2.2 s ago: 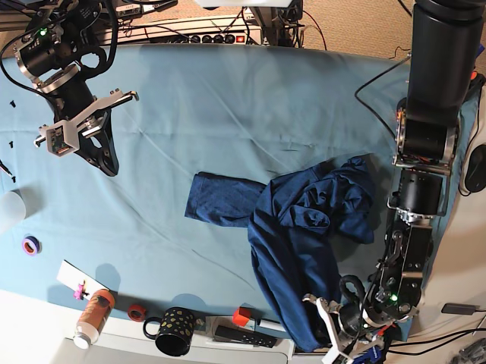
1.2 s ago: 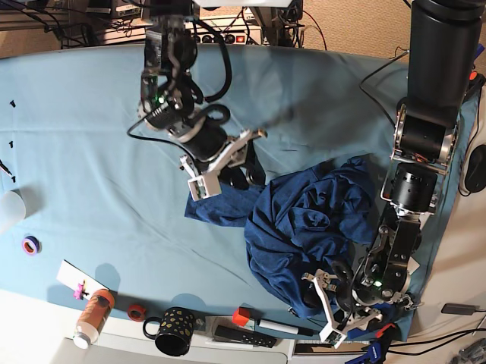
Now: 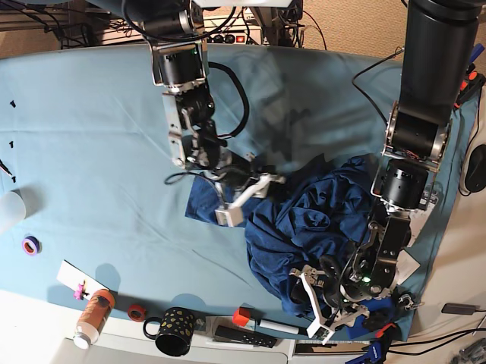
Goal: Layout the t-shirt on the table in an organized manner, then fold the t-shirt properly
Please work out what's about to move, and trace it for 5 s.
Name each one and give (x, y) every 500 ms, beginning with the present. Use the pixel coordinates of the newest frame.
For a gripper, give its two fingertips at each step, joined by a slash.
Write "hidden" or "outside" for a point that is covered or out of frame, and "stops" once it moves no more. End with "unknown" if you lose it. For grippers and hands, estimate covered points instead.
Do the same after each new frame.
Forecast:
blue t-shirt: (299, 230) (299, 230) (265, 224) (240, 220) (241, 219) (234, 227) (229, 237) (231, 236) (236, 231) stops
robot's left gripper: (319, 321)/(293, 307) (312, 316)/(304, 311) (323, 315)/(322, 314) (333, 305)/(331, 304) (346, 280)/(344, 279) (327, 321)/(326, 320) (328, 323)/(306, 311) (342, 297)/(317, 286) (350, 273)/(326, 263) (365, 287)/(343, 276) (347, 241)/(329, 231)
robot's right gripper: (291, 190)/(280, 189) (292, 172)/(290, 173) (161, 206)/(159, 206) (118, 180)/(116, 180) (112, 182)/(110, 183) (111, 255)/(109, 256) (110, 286)/(90, 293) (99, 282)/(77, 288) (92, 264)/(72, 269) (120, 237)/(102, 242) (158, 187)/(144, 191)

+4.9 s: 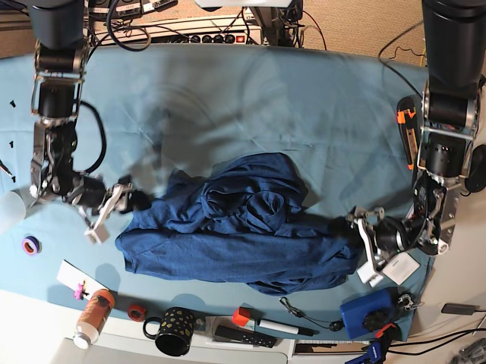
robot's left gripper: (349, 249)/(330, 239) (324, 209)/(307, 194) (316, 212)/(299, 194) (316, 214)/(299, 196) (309, 214)/(292, 197) (310, 214)/(293, 196) (310, 214)/(293, 196) (309, 217)/(292, 199) (294, 221)/(278, 206) (291, 201)/(280, 189) (296, 188)/(294, 186)
robot's right gripper: (149, 202)/(134, 206) (178, 152)/(171, 153) (184, 175)/(181, 173) (139, 194)/(121, 191) (176, 179)/(159, 171) (193, 179)/(174, 171) (195, 183)/(178, 173) (197, 182)/(196, 181) (199, 179)/(197, 179) (191, 176)/(189, 175) (171, 158)/(170, 158)

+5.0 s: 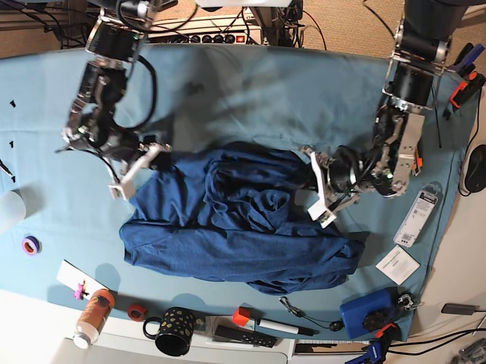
blue t-shirt: (235, 223) (220, 206) (190, 193) (186, 191) (186, 191) (186, 191) (187, 192) (187, 193) (190, 191) (194, 190) (201, 184)
robot's left gripper: (297, 186)/(295, 184) (275, 153)/(274, 151) (293, 174)/(275, 158) (253, 184)/(235, 169) (249, 190)/(230, 179) (226, 181)/(225, 181) (273, 184)/(272, 183) (320, 234)/(319, 233) (332, 301)/(331, 301) (342, 261)/(341, 261) (381, 191)/(380, 191)
robot's right gripper: (167, 156)/(166, 156) (110, 136)/(108, 137) (73, 129)/(71, 130) (75, 125)/(74, 126) stops

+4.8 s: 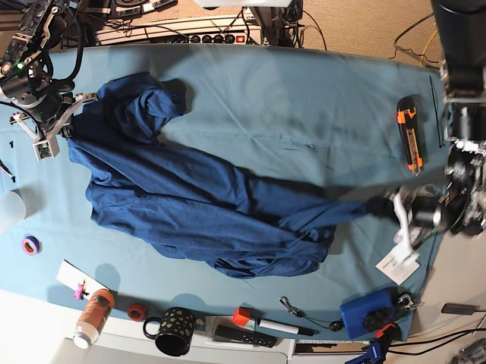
blue t-shirt: (196, 190) (207, 178) (208, 175) stops
robot's left gripper: (367, 218)/(367, 217) (390, 155)/(389, 155) (374, 117)/(374, 116) (396, 142)/(389, 138) (393, 148)/(385, 144) (361, 172)/(354, 168) (348, 230)/(337, 226) (348, 253)/(337, 248) (342, 245)/(330, 239) (301, 239)/(290, 227) (295, 253)/(283, 240)
robot's right gripper: (76, 125)/(74, 125) (76, 125)/(74, 125) (75, 125)/(73, 125) (76, 130)/(56, 135) (79, 151)/(59, 157) (69, 177)/(49, 181) (102, 166)/(83, 174) (137, 158)/(118, 164) (142, 159)/(125, 164) (159, 142)/(143, 150) (222, 133)/(205, 146)

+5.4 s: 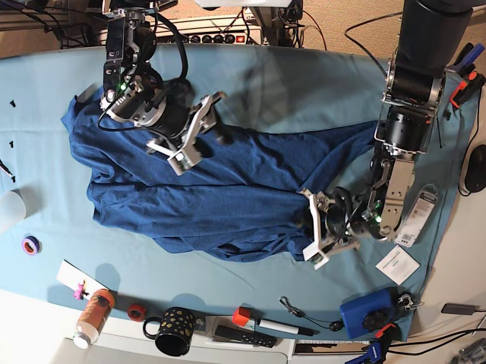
blue t-shirt: (208, 174) (208, 174) (209, 178) (212, 183) (214, 188) (215, 188) (216, 186) (216, 186) (216, 186) (216, 186) (212, 189)
robot's left gripper: (304, 237)/(293, 225) (297, 233)/(297, 232) (299, 307)/(298, 306) (253, 346)/(253, 346) outside (257, 306)/(236, 288) (294, 272)/(272, 257) (312, 268)/(290, 256) (314, 255)/(293, 246) stops
robot's right gripper: (229, 133)/(213, 145) (209, 143)/(208, 143) (204, 143)/(204, 143) (204, 142)/(204, 143) (204, 141)/(204, 142) (204, 142)/(204, 142) (152, 197)/(133, 200) (155, 213)/(139, 212) (143, 222)/(127, 219) (156, 221)/(144, 218) (136, 237)/(135, 236)

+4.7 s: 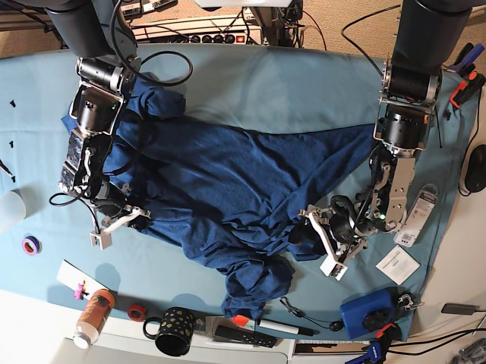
blue t-shirt: (216, 186) (210, 191) (208, 192) (208, 193) (208, 193) (208, 193) (215, 196) (220, 198) stops
robot's left gripper: (314, 255)/(293, 246) (314, 255)/(293, 246) (314, 255)/(293, 246) (328, 260)/(305, 251) (337, 273)/(314, 265) (320, 257)/(308, 253) (336, 288)/(335, 287) (365, 291)/(364, 291) (367, 292)/(345, 289) (358, 275)/(337, 270) (327, 244)/(309, 234)
robot's right gripper: (150, 219)/(149, 219) (126, 263)/(125, 263) (98, 261)/(97, 261) (85, 257)/(84, 256) (90, 247)/(89, 247) (90, 247)/(89, 247) (90, 247)/(89, 247) (87, 246)/(86, 245) (92, 248)/(81, 243) (71, 250)/(57, 243) (53, 258)/(39, 252)

